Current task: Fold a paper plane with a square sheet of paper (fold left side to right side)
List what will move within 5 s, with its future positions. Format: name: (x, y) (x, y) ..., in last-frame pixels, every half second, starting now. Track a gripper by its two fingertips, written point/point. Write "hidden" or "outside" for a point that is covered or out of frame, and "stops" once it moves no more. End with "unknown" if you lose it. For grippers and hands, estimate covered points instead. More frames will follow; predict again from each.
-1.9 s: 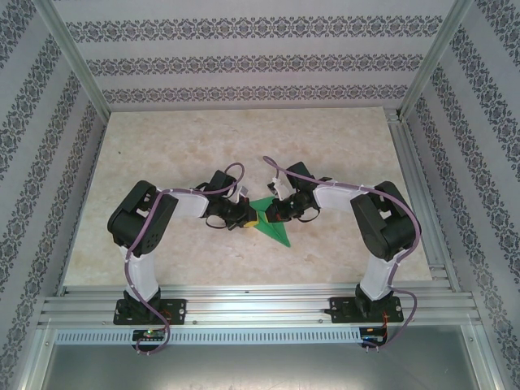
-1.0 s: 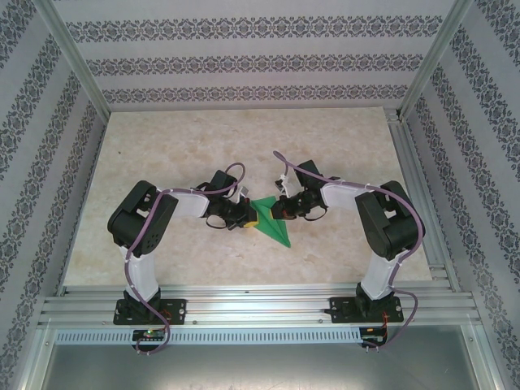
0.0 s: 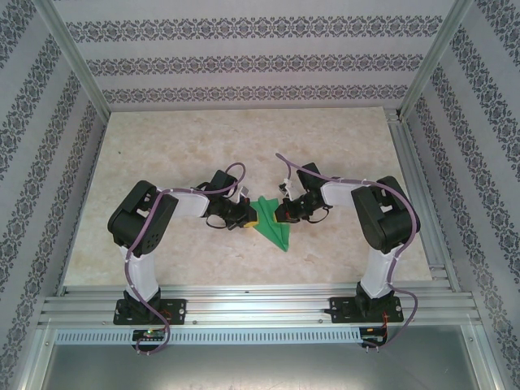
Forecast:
robot's right gripper: (274, 221)/(274, 221) (272, 219)/(276, 220) (269, 221)/(284, 217) (273, 243)/(287, 236) (274, 246)/(286, 240) (273, 247)/(283, 242) (274, 243)/(282, 239) (278, 240)/(281, 239) stops

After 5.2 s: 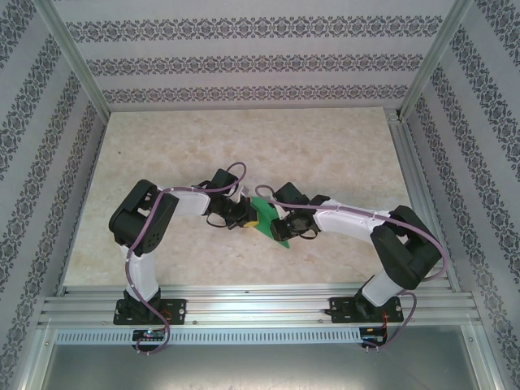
robot's left gripper: (257, 223)/(258, 223) (257, 223)/(257, 223) (257, 223)/(257, 223) (257, 223)/(258, 222) (250, 214)/(253, 212) (268, 205)/(270, 205) (273, 213)/(274, 212) (272, 216)/(273, 216) stops

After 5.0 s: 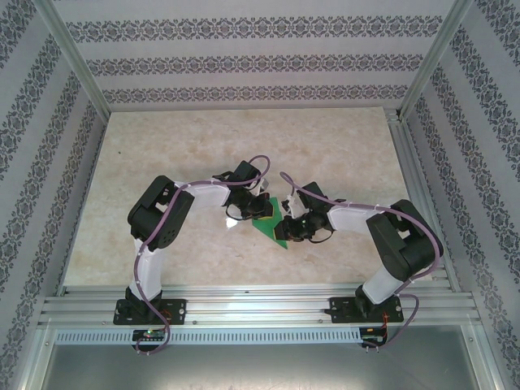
robot's left gripper: (271, 217)/(272, 217) (271, 217)/(272, 217) (272, 219)/(273, 219) (272, 219)/(273, 218) (272, 219)/(273, 218) (268, 215)/(270, 214) (255, 198)/(257, 197) (235, 181)/(237, 180) (267, 220)/(268, 220) (272, 228)/(273, 228) (277, 228)/(277, 228)
robot's right gripper: (274, 238)/(278, 239) (276, 242)/(280, 243) (282, 253)/(286, 255) (276, 230)/(279, 231) (278, 244)/(281, 245) (274, 243)/(277, 244) stops

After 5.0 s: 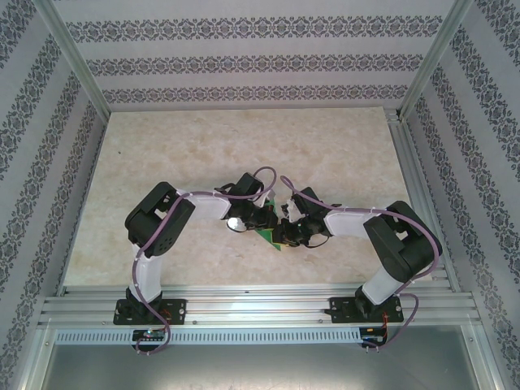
green folded paper: (264, 219) (263, 219) (263, 219) (264, 220) (265, 221) (265, 221) (266, 220) (265, 213) (265, 203) (266, 198) (265, 198)
robot's left gripper: (277, 228)/(277, 228) (268, 219)/(269, 218) (260, 196)/(261, 195) (240, 178)/(243, 176) (221, 191)/(227, 188) (242, 211)/(249, 207) (243, 211)/(249, 207) (248, 193)/(255, 189) (255, 187)/(262, 183) (259, 190)/(265, 187) (262, 188)/(264, 188)
robot's right gripper: (272, 243)/(275, 244) (272, 243)/(275, 244) (270, 243)/(274, 244) (270, 242)/(273, 243) (276, 226)/(287, 228) (273, 221)/(282, 224) (273, 220)/(274, 220) (272, 204)/(272, 204) (272, 198)/(272, 198) stops

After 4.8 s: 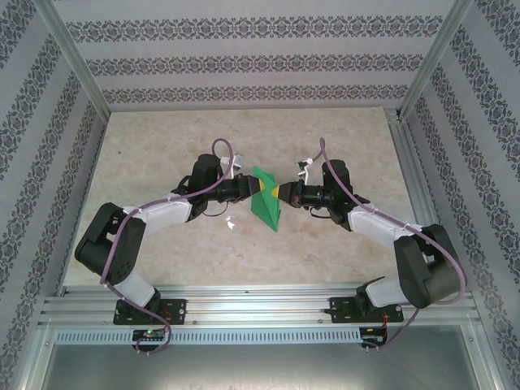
green folded paper: (266, 198) (265, 197) (274, 157) (274, 157) (276, 158) (281, 160) (283, 183) (275, 197) stops
robot's left gripper: (261, 189)/(264, 187) (263, 187)/(263, 187) (272, 148)/(272, 148) (273, 148)/(273, 148) (273, 149)/(273, 149) (233, 145)/(242, 143) (165, 154)/(182, 148) (165, 166)/(183, 160) (199, 182)/(213, 177) (251, 202)/(263, 199) (266, 187)/(271, 185)
robot's right gripper: (272, 194)/(272, 194) (275, 193)/(279, 196) (279, 192)/(289, 196) (275, 186)/(278, 189) (279, 185)/(280, 186) (288, 189)/(288, 189) (299, 199)/(299, 199) (281, 217)/(285, 207) (272, 203)/(296, 192) (297, 194)/(313, 200) (299, 196)/(313, 204)

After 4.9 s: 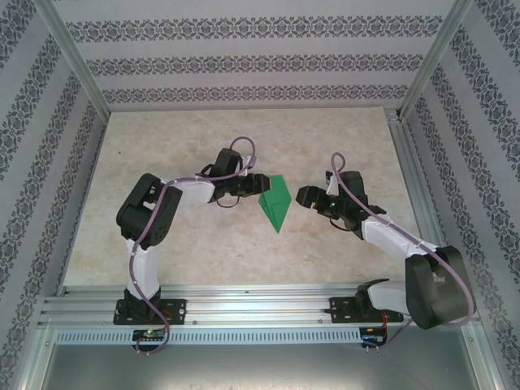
robot's left gripper: (261, 190)/(270, 187) (266, 185)/(266, 185) (264, 186)/(264, 186) (265, 188)/(265, 188) (260, 189)/(263, 188) (244, 183)/(256, 189) (262, 219)/(275, 231) (265, 220)/(272, 227) (269, 223)/(270, 224) stops
robot's right gripper: (297, 195)/(312, 202) (301, 197)/(314, 203) (284, 184)/(292, 189) (276, 185)/(280, 188) (279, 189)/(279, 189) (286, 192)/(286, 192) (286, 193)/(286, 193) (287, 195)/(287, 195) (288, 192)/(294, 197) (298, 185)/(305, 191) (303, 195)/(304, 196)

